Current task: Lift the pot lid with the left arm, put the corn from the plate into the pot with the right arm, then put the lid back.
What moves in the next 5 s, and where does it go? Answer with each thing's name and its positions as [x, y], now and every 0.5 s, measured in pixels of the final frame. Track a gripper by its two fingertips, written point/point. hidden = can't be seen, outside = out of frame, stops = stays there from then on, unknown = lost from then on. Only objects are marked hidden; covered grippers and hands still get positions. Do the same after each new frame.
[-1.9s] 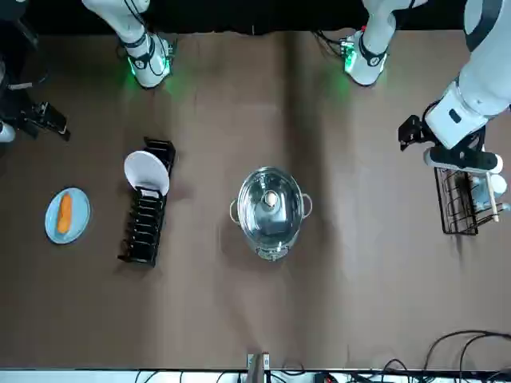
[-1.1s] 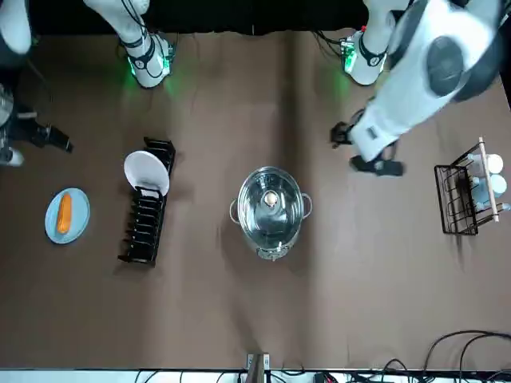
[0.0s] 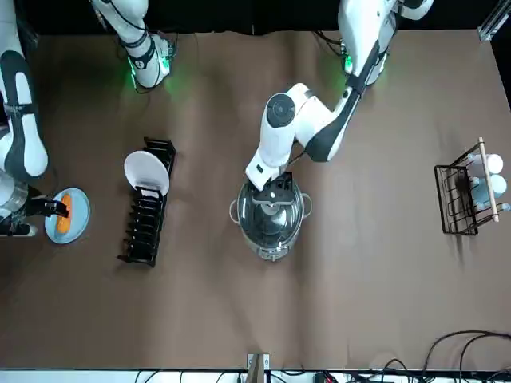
glass pot lid: [271, 207] [270, 208] [270, 209] [270, 209] [274, 209] [307, 209] [338, 210] [367, 210] [378, 207] [381, 204] [381, 203]
orange corn cob: [65, 213] [65, 213] [65, 213] [64, 214] [64, 218] [61, 210] [113, 196] [169, 181] [226, 174] [261, 189] [265, 205]
left gripper: [66, 217]/[67, 209] [66, 219]/[66, 210] [69, 221]/[69, 211] [69, 223]/[68, 214] [69, 227]/[69, 217] [67, 220]/[66, 210] [121, 206]/[119, 196] [178, 191]/[177, 181] [235, 180]/[234, 168] [268, 193]/[268, 182] [272, 208]/[272, 198]
right gripper: [271, 200]/[269, 191] [271, 204]/[269, 196] [271, 204]/[269, 197] [271, 204]/[269, 197] [275, 203]/[273, 196] [308, 203]/[306, 194] [333, 203]/[332, 193] [358, 203]/[357, 192] [372, 200]/[371, 189] [376, 197]/[375, 186] [375, 195]/[375, 184]

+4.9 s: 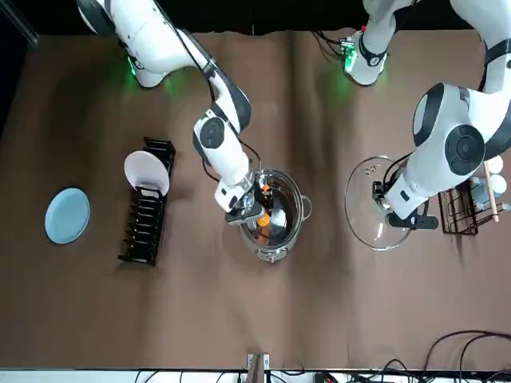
glass pot lid: [381, 203] [381, 203] [377, 203] [352, 205] [319, 208] [287, 211] [274, 209] [270, 207] stops
left gripper: [271, 208]/[271, 198] [275, 207]/[274, 197] [280, 209]/[279, 197] [256, 209]/[255, 196] [221, 208]/[222, 195] [187, 207]/[188, 194] [143, 179]/[143, 165] [113, 152]/[114, 138] [100, 142]/[101, 127] [89, 141]/[90, 128] [95, 141]/[95, 129]
right gripper: [375, 195]/[375, 184] [375, 195]/[375, 184] [371, 195]/[371, 184] [347, 197]/[346, 187] [316, 200]/[315, 190] [286, 202]/[283, 193] [274, 203]/[272, 194] [271, 202]/[268, 194] [272, 202]/[267, 194] [273, 202]/[266, 193] [274, 199]/[266, 189]

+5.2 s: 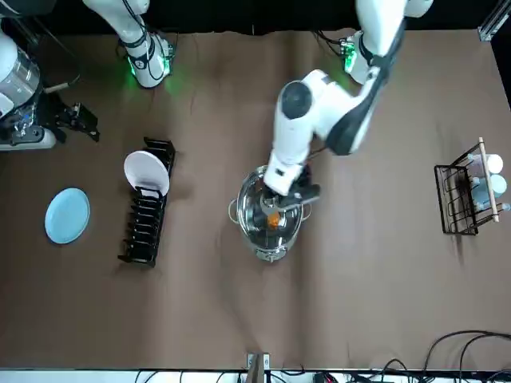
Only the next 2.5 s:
left gripper: [97, 142]/[98, 129] [99, 140]/[99, 127] [104, 140]/[105, 127] [109, 140]/[109, 127] [96, 135]/[97, 123] [86, 131]/[87, 119]
right gripper: [275, 197]/[267, 187] [337, 162]/[331, 149] [370, 150]/[366, 137] [401, 139]/[399, 127] [414, 137]/[413, 124] [424, 135]/[424, 121]

